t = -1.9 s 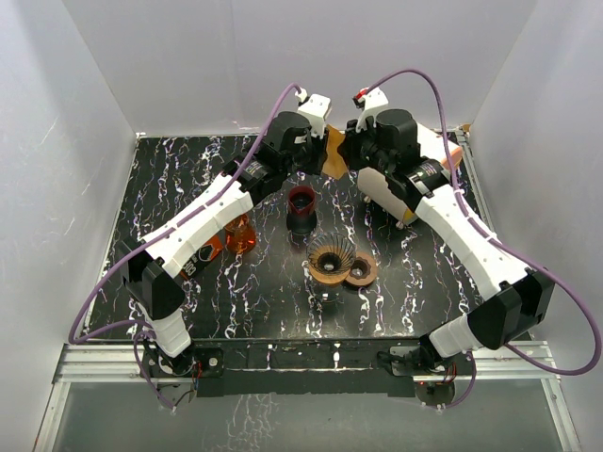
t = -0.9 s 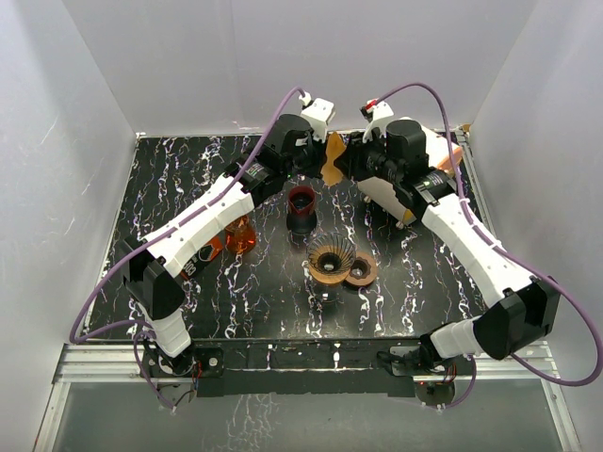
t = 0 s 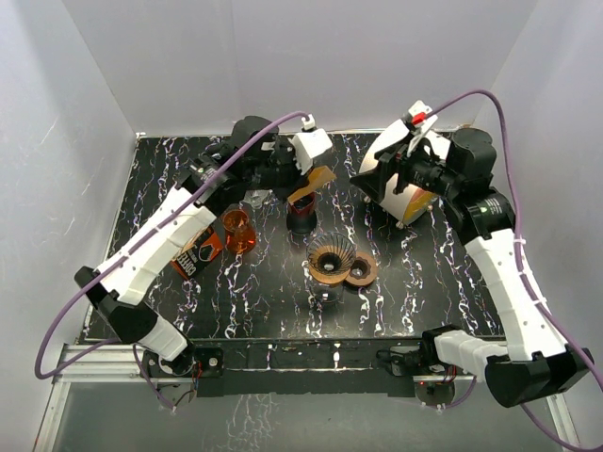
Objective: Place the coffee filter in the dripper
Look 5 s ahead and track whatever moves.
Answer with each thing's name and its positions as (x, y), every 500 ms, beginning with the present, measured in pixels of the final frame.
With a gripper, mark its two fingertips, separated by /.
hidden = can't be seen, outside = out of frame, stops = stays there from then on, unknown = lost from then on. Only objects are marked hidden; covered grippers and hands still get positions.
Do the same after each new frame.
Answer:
brown paper coffee filter: (312, 184) (305, 219) (322, 235) (331, 244) (335, 251) (337, 253) (336, 252) (335, 253) (332, 251) stops
robot's left gripper: (309, 182)/(310, 183) (305, 220)/(305, 221) (315, 237)/(316, 239) (319, 237)/(320, 245) (315, 235)/(321, 258) (311, 227)/(321, 251) (311, 228)/(322, 251) (308, 232)/(318, 255) (300, 236)/(312, 257) (301, 234)/(315, 254) (302, 236)/(317, 255)
robot's right gripper: (351, 176)/(374, 154) (370, 188)/(397, 171) (372, 197)/(399, 183) (371, 202)/(398, 188) (367, 221)/(389, 205) (363, 241)/(377, 220) (359, 250)/(370, 228) (352, 250)/(364, 231) (349, 248)/(360, 234) (346, 249)/(356, 237) (344, 250)/(353, 237)

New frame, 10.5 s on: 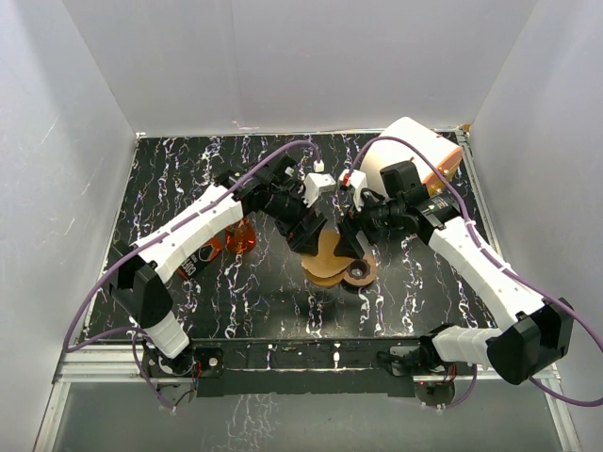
amber glass carafe: (239, 233) (239, 233) (239, 233) (239, 233) (239, 233) (239, 233) (239, 233) (238, 233) (231, 233) (223, 230) (216, 226)
robot's left gripper: (303, 230)/(317, 254) (305, 226)/(318, 251) (279, 192)/(298, 215) (266, 188)/(290, 205) (263, 196)/(286, 212) (272, 198)/(291, 211) (266, 205)/(285, 218) (251, 213)/(263, 228) (243, 210)/(252, 227) (222, 205)/(232, 221) (215, 196)/(230, 214)
robot's right gripper: (334, 252)/(348, 229) (333, 244)/(347, 220) (352, 219)/(370, 198) (364, 220)/(385, 201) (365, 222)/(387, 204) stops

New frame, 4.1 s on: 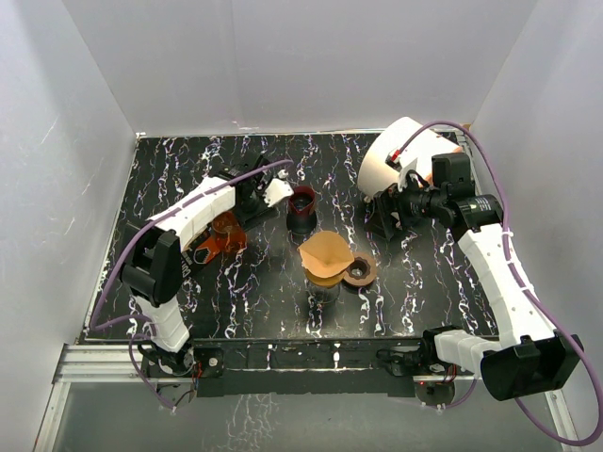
dark red and black cup: (301, 209) (301, 209) (301, 209) (301, 209) (301, 209) (297, 215) (289, 225) (278, 238) (262, 257) stops
amber glass carafe: (229, 233) (221, 229) (214, 225) stops
robot's left gripper: (237, 211)/(246, 227) (218, 203)/(229, 218) (219, 189)/(237, 207) (247, 179)/(267, 190) (266, 183)/(282, 188) (288, 193)/(299, 198) (290, 197)/(292, 199) (263, 228)/(264, 229) (253, 239)/(254, 240) (255, 235)/(259, 240) (249, 213)/(264, 229)
robot's right gripper: (364, 226)/(386, 208) (364, 226)/(386, 208) (364, 226)/(386, 208) (366, 228)/(387, 211) (367, 236)/(388, 221) (368, 238)/(389, 222) (368, 240)/(390, 224) stops

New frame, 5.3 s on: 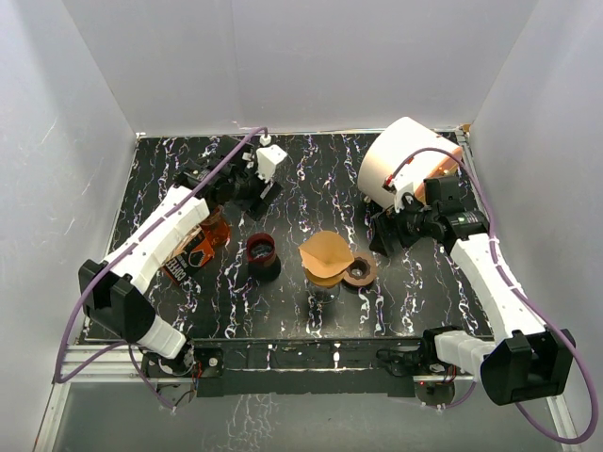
wooden ring holder: (359, 269) (359, 269) (359, 269) (359, 269) (358, 243) (340, 191) (292, 206) (270, 235) (260, 246) stops
robot's left gripper: (246, 194)/(265, 210) (233, 189)/(256, 204) (223, 186)/(247, 200) (220, 189)/(244, 203) (209, 184)/(239, 198) (193, 181)/(227, 191) (168, 177)/(204, 180) (152, 177)/(187, 174) (155, 173)/(191, 171) (158, 174)/(193, 173) (160, 174)/(195, 173)
robot's right gripper: (370, 246)/(392, 229) (369, 255)/(388, 240) (360, 269)/(376, 255) (361, 268)/(370, 259) (365, 246)/(372, 240) (344, 183)/(351, 176) (293, 200)/(298, 192) (260, 239)/(263, 229) (263, 238)/(267, 228) (262, 236)/(266, 226) (262, 242)/(268, 229)

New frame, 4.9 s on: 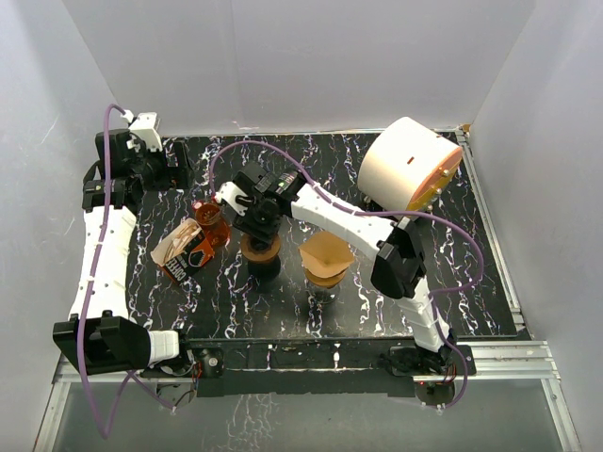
clear glass dripper cone: hidden hidden (253, 191) (253, 191) (253, 191) (254, 191) (251, 176) (247, 163) (244, 194) (246, 218) (250, 225)
robot's left gripper: (160, 174)/(195, 173) (170, 177)/(202, 179) (177, 178)/(207, 181) (206, 170)/(233, 176) (231, 182)/(248, 187) (241, 189)/(247, 191) (245, 185)/(246, 185) (236, 152)/(237, 153) (234, 193)/(234, 194) (236, 209)/(237, 209) (243, 215)/(244, 216)
robot's right gripper: (263, 242)/(268, 229) (258, 232)/(267, 212) (278, 183)/(291, 161) (346, 179)/(365, 163) (382, 199)/(404, 187) (384, 201)/(406, 189) (382, 201)/(404, 188) (370, 181)/(388, 166) (309, 203)/(318, 178) (279, 240)/(276, 210) (268, 256)/(263, 231)

